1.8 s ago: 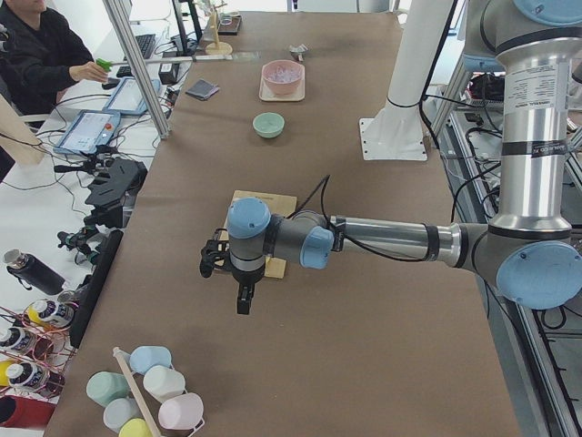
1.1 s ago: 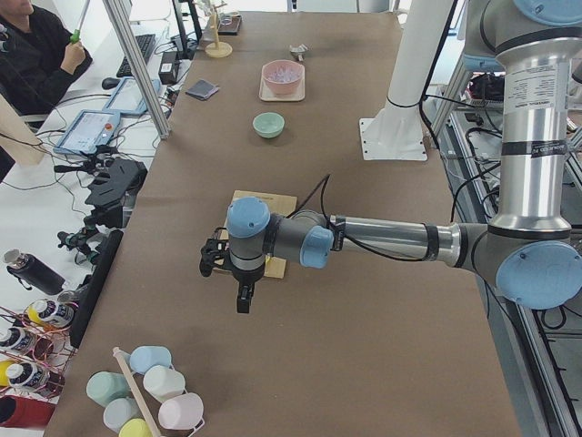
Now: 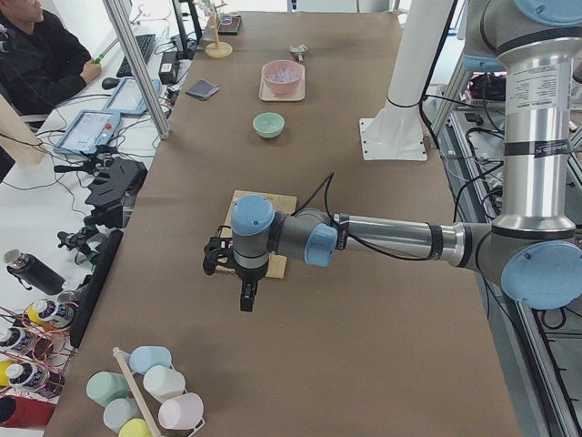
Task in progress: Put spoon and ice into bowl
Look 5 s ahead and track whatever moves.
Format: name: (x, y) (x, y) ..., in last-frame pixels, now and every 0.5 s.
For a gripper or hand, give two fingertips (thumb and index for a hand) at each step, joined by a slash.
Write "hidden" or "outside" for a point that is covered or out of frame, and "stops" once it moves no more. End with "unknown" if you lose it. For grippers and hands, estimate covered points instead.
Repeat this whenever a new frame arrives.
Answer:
white spoon: hidden hidden hidden hidden (252, 206) (252, 206) (252, 206) (252, 206) (252, 205) (249, 188) (247, 172)
robot's left gripper: (249, 306)/(254, 275) (249, 307)/(254, 276) (245, 299)/(252, 269) (221, 247)/(235, 222) (225, 197)/(240, 176) (237, 196)/(250, 178) (241, 204)/(252, 188) (243, 206)/(250, 197) (244, 205)/(249, 198) (246, 201)/(247, 199) (244, 182)/(245, 181)
robot's right gripper: (295, 11)/(295, 4) (295, 10)/(294, 3) (293, 10)/(292, 3) (281, 11)/(279, 5) (274, 17)/(270, 11) (269, 23)/(266, 17) (267, 26)/(265, 21) (267, 27)/(265, 22) stops

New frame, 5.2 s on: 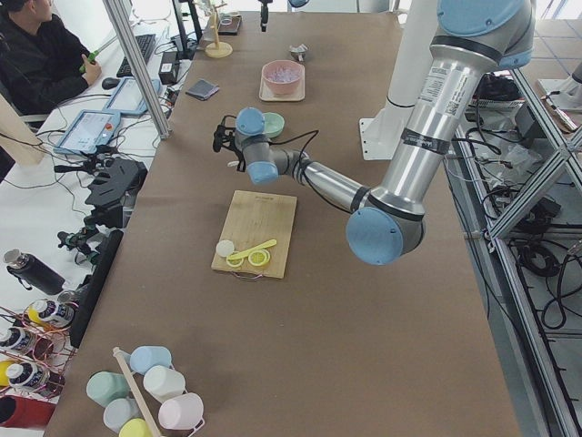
white spoon: (246, 164) (251, 138) (256, 117) (257, 110) (257, 105) (257, 108) (257, 110) (256, 113) (255, 117) (254, 121) (256, 122)
hand on the right: (84, 56)/(97, 64) (83, 56)/(97, 64) (83, 57)/(96, 64) (82, 59)/(96, 64) (83, 60)/(96, 65) (88, 62)/(99, 67) (92, 63)/(102, 68) stops
hand on the left: outside outside outside outside outside outside outside (47, 36)/(43, 42) (49, 19)/(47, 19) (51, 6)/(49, 1) (51, 6)/(50, 1)
robot's left gripper: (243, 156)/(243, 154) (252, 126)/(252, 124) (253, 118)/(253, 116) (257, 110)/(256, 108) (252, 102)/(252, 100) (251, 104)/(250, 102) (252, 109)/(252, 107) (252, 111)/(252, 109) (250, 115)/(250, 113) stops
robot's right gripper: (264, 35)/(263, 30) (267, 54)/(266, 48) (270, 67)/(275, 61) (271, 69)/(280, 62) (274, 74)/(285, 67) (277, 76)/(287, 69) (279, 77)/(288, 69) (281, 79)/(291, 71) (284, 82)/(293, 74) (285, 83)/(293, 76) (287, 82)/(290, 79)

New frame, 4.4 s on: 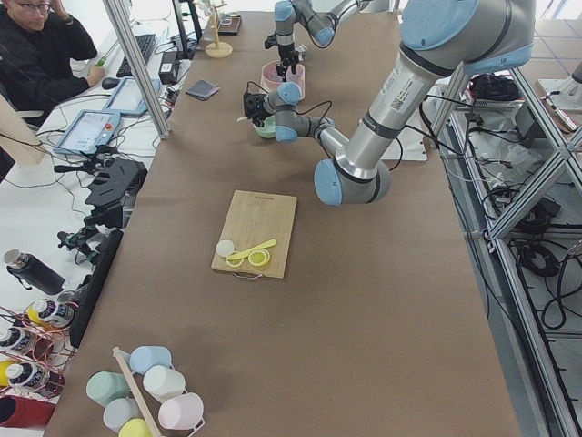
clear ice cube: (283, 76) (283, 75) (283, 73) (278, 76) (272, 80) (268, 89) (269, 102) (269, 113) (270, 121) (270, 129) (270, 129)
robot's left gripper: (250, 118)/(249, 116) (250, 116)/(250, 114) (251, 118)/(252, 101) (247, 124)/(249, 103) (227, 164)/(235, 143) (210, 199)/(224, 175) (211, 210)/(225, 185) (213, 223)/(228, 198) (219, 234)/(233, 208) (231, 252)/(244, 226) (243, 284)/(255, 256)
robot's right gripper: (285, 83)/(293, 75) (286, 82)/(291, 78) (285, 79)/(288, 77) (278, 63)/(281, 61) (270, 67)/(274, 65) (267, 99)/(269, 98) (268, 115)/(270, 113) (271, 110)/(275, 104) (278, 70)/(277, 63) (275, 39)/(272, 31) (278, 19)/(274, 13)

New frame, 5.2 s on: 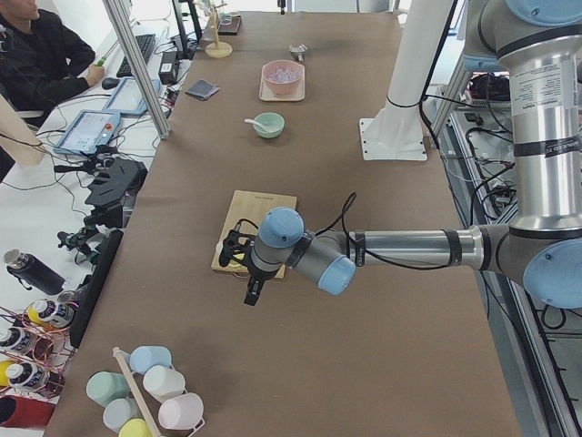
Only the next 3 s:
robot's left gripper: (249, 296)/(259, 266) (262, 295)/(271, 265) (271, 301)/(279, 270) (274, 304)/(280, 272) (274, 308)/(279, 276) stops
robot's right gripper: (283, 16)/(280, 9) (293, 14)/(290, 5) (296, 13)/(295, 5) (295, 10)/(294, 2) stops

